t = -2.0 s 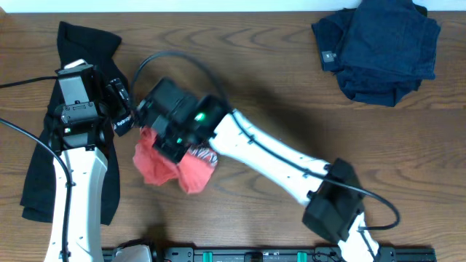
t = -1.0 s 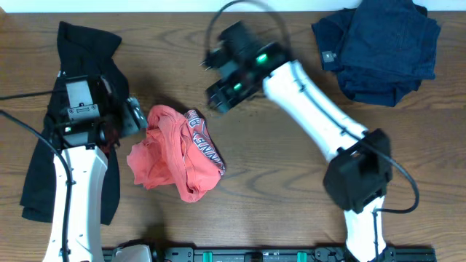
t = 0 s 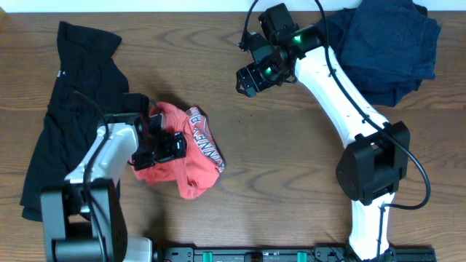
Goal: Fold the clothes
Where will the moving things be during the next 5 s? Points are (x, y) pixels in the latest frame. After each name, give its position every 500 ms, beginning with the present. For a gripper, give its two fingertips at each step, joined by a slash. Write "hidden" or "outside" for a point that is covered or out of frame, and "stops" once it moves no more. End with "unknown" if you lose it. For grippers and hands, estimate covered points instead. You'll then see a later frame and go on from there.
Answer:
red printed T-shirt: (179, 150) (198, 135) (217, 119) (236, 109) (237, 110) (237, 110) (237, 110) (237, 110) (240, 108) (243, 105) (249, 104)
robot's left gripper: (157, 161)/(187, 153) (175, 135)/(203, 130) (201, 114)/(229, 112) (218, 104)/(245, 104) (194, 79)/(224, 75) (198, 124)/(228, 132) (210, 141)/(233, 157) (228, 152)/(229, 153) (222, 150)/(223, 151) (213, 138)/(213, 139) (205, 123)/(206, 123)
robot's right gripper: (238, 89)/(260, 79) (239, 88)/(262, 77) (248, 82)/(271, 73) (270, 72)/(295, 67) (260, 71)/(285, 64) (242, 75)/(263, 68) (245, 78)/(259, 73) (240, 78)/(252, 73) (242, 82)/(255, 77) (247, 87)/(250, 86) (281, 72)/(281, 72)

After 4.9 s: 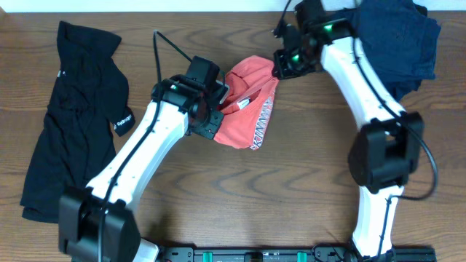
red printed T-shirt: (245, 103) (262, 107) (272, 106) (244, 101) (237, 91) (235, 87) (235, 87) (235, 87) (236, 91) (244, 87) (254, 80)
robot's left gripper: (206, 124)/(206, 125) (219, 136)/(219, 137) (223, 129)/(223, 129) (185, 108)/(185, 108) (177, 97)/(182, 97) (152, 95)/(185, 94) (160, 87)/(193, 91) (152, 85)/(186, 87) (147, 87)/(181, 89) (147, 90)/(181, 92) (147, 92)/(181, 93)
robot's right gripper: (276, 72)/(276, 72) (299, 79)/(299, 79) (302, 61)/(302, 61) (261, 63)/(261, 63) (250, 43)/(257, 40) (248, 66)/(275, 62) (265, 66)/(291, 74) (228, 85)/(250, 86) (236, 104)/(261, 101) (265, 82)/(291, 67) (267, 67)/(295, 51)

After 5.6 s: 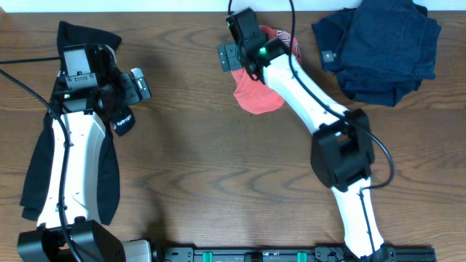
red printed T-shirt: (267, 71) (268, 71) (269, 73) (278, 75) (284, 66) (336, 54) (399, 40) (417, 39) (408, 42) (400, 39) (393, 35)
robot's right gripper: (226, 55)/(256, 48) (235, 65)/(260, 60) (248, 67)/(251, 66) (263, 70)/(265, 69) (279, 50)/(281, 49) (314, 25)/(316, 25) outside (433, 7)/(436, 7) (410, 18)/(413, 17) (382, 11)/(384, 10) (330, 20)/(366, 14)

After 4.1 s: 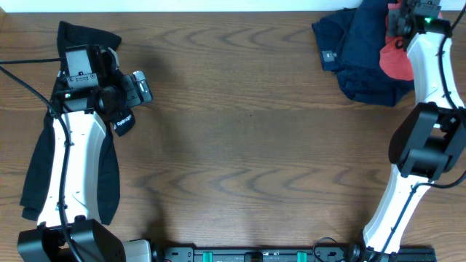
red printed T-shirt: (406, 42) (399, 38) (392, 35) (387, 35) (386, 34) (384, 33) (388, 35) stops
robot's right gripper: (407, 14)/(409, 14) (374, 14)/(380, 14) (327, 9)/(364, 2) outside (376, 11)/(409, 18) (370, 20)/(400, 27) outside outside outside (363, 6)/(410, 8) (343, 102)/(383, 104)

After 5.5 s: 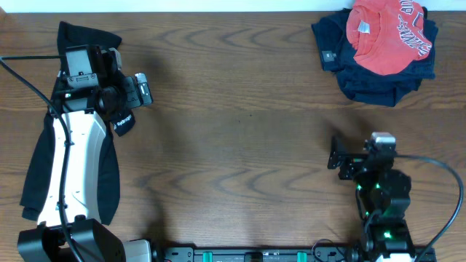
robot's left gripper: (113, 97)/(148, 88) (113, 97)/(148, 88) (113, 97)/(148, 88) (113, 97)/(148, 88) (113, 97)/(148, 88) (97, 88)/(137, 80) (112, 116)/(151, 112) (124, 140)/(162, 138) (125, 143)/(163, 143) (126, 147)/(163, 146) (125, 148)/(163, 147)
robot's right gripper: (333, 137)/(370, 137) (337, 143)/(374, 144) (341, 145)/(379, 145) stops

